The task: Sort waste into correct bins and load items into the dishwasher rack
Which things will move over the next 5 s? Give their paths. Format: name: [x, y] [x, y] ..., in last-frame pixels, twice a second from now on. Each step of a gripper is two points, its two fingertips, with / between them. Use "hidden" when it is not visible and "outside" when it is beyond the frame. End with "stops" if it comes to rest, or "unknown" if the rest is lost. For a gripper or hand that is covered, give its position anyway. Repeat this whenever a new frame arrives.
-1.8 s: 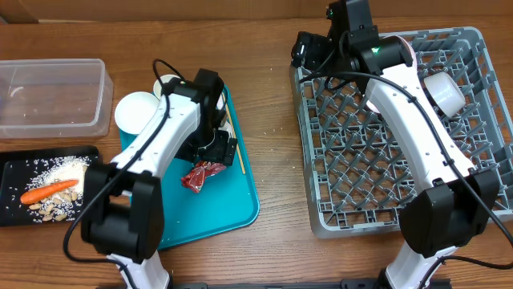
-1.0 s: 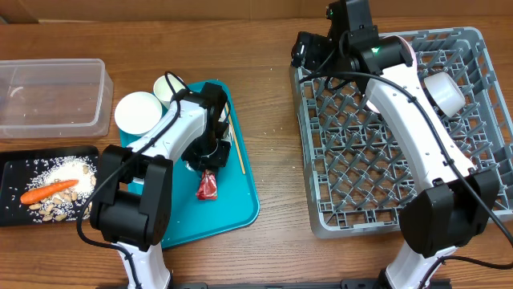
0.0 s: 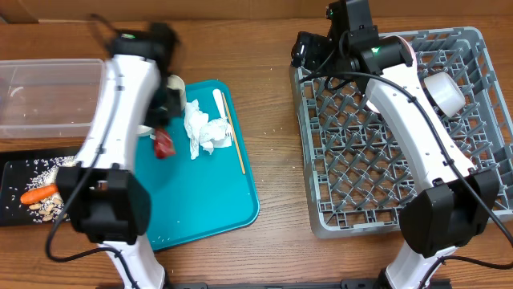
red crumpled wrapper: [163, 142] [96, 99] [58, 90] [66, 105] stops
white crumpled napkin: [206, 130] [206, 130] [206, 130] [206, 130] [206, 130] [206, 130] [208, 133] [208, 137] [205, 138] [197, 129] [157, 86]
robot's left gripper: [158, 127]/[159, 127] [85, 84]/[85, 83] [21, 97]/[47, 70] [41, 96]/[68, 64] [166, 110]/[204, 96] [180, 132]/[214, 117] [190, 137]/[222, 124] [189, 141]/[217, 131] [199, 147]/[200, 147] [201, 127]/[201, 127] [153, 74]/[153, 74]

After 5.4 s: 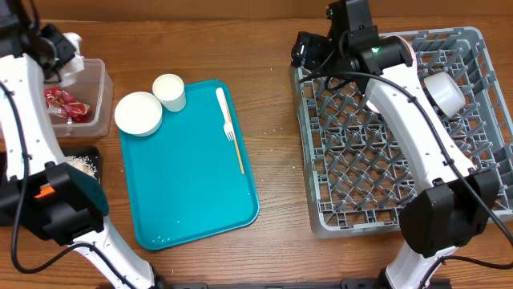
white crumpled napkin: [69, 59] [71, 93] [70, 99] stops
robot's left gripper: [55, 62]/[65, 53] [30, 92]/[61, 62] [102, 85]/[136, 65] [143, 91]/[181, 82] [128, 107]/[164, 94] [126, 127]/[164, 113] [136, 107]/[172, 92] [156, 98]/[189, 84] [171, 97]/[203, 90] [164, 84]/[197, 82] [168, 92]/[199, 92]

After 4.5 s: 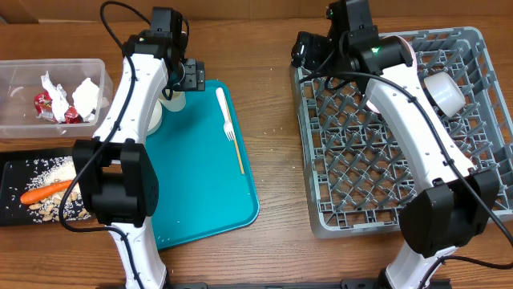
white paper cup: [170, 92] [170, 92] [170, 92] [170, 94] [173, 99] [190, 86] [207, 73] [215, 66] [226, 63] [233, 54] [232, 46]
robot's left gripper: [164, 84]/[197, 82] [168, 92]/[199, 92] [177, 90]/[191, 90] [182, 91]/[186, 91] [183, 97]/[183, 97] [203, 82]/[203, 82] [201, 60]/[201, 60] [203, 50]/[203, 49] [219, 53]/[219, 53] [220, 36]/[220, 36] [219, 27]/[219, 26]
robot's right gripper: [295, 53]/[332, 64] [295, 53]/[332, 64] [295, 53]/[332, 64] [295, 53]/[332, 64] [295, 53]/[332, 64] [295, 53]/[332, 64] [291, 52]/[328, 64] [291, 27]/[309, 49] [288, 34]/[299, 62] [270, 35]/[275, 67] [247, 31]/[253, 66]

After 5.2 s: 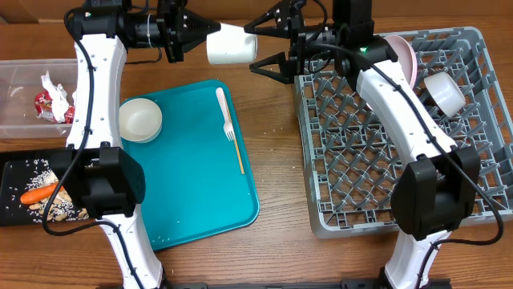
white paper cup: [232, 44] [233, 44] [239, 46] [240, 46] [240, 45] [240, 45] [239, 44] [239, 43] [242, 45] [281, 51] [367, 53]
robot's left gripper: [219, 27]/[219, 26] [221, 26]/[221, 26] [228, 28]/[228, 28] [228, 28]/[228, 28] [228, 27]/[228, 27] [228, 27]/[228, 27] [227, 27]/[227, 26] [227, 27]/[227, 22] [198, 30]/[198, 23] [176, 64]/[180, 58] [172, 72]/[176, 67]
robot's right gripper: [245, 30]/[251, 67] [245, 26]/[250, 63] [240, 26]/[247, 62] [239, 27]/[246, 62] [240, 29]/[245, 58] [240, 30]/[245, 57] [240, 31]/[245, 56] [241, 31]/[245, 54] [242, 33]/[248, 54] [265, 56]/[277, 74] [363, 45]/[384, 63]

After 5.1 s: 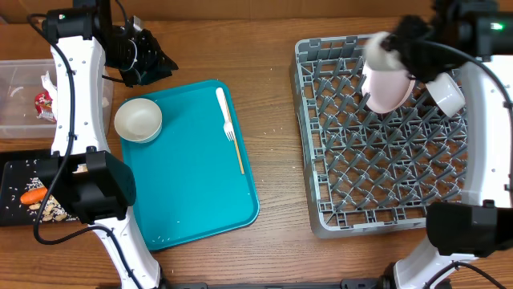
white paper cup: [384, 54] [455, 90] [479, 128] [473, 147] [467, 146] stops
robot's left gripper: [171, 72]/[176, 67] [171, 73]/[176, 68] [171, 74]/[176, 68] [170, 75]/[177, 68] [164, 82]/[183, 62] [179, 87]/[208, 66] [188, 96]/[223, 82] [127, 97]/[175, 79] [120, 117]/[164, 100] [128, 127]/[164, 113] [145, 127]/[179, 118]
robot's right gripper: [387, 49]/[408, 69] [470, 78]/[490, 101] [481, 115]/[500, 138] [474, 134]/[492, 156] [459, 126]/[486, 161] [411, 96]/[428, 129] [371, 86]/[389, 111] [373, 83]/[397, 111] [320, 91]/[352, 110] [287, 99]/[322, 113] [287, 98]/[322, 111]

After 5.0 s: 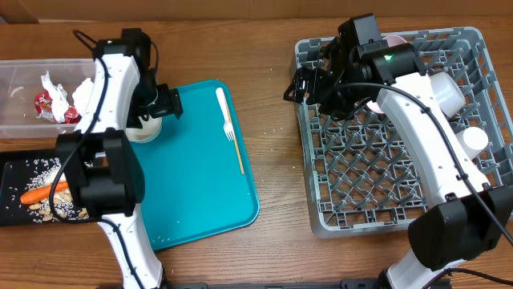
white bowl: [138, 120] [138, 120] [151, 124] [164, 128] [177, 132] [177, 132] [176, 132] [175, 132] [175, 131] [179, 126] [189, 113]
robot's left gripper: [145, 127]/[179, 118] [152, 125]/[181, 120] [159, 132]/[176, 129] [176, 136]/[181, 135] [193, 125]/[217, 125] [126, 128]/[157, 115] [128, 138]/[154, 126] [140, 139]/[160, 130] [147, 133]/[166, 125] [161, 132]/[163, 132] [177, 124]/[177, 124]
robot's right gripper: [287, 98]/[322, 111] [289, 99]/[324, 112] [290, 101]/[325, 114] [290, 99]/[325, 112] [290, 98]/[325, 111] [290, 100]/[325, 112] [258, 110]/[295, 115] [249, 110]/[286, 113] [250, 112]/[287, 115] [250, 112]/[287, 115] [247, 104]/[284, 110]

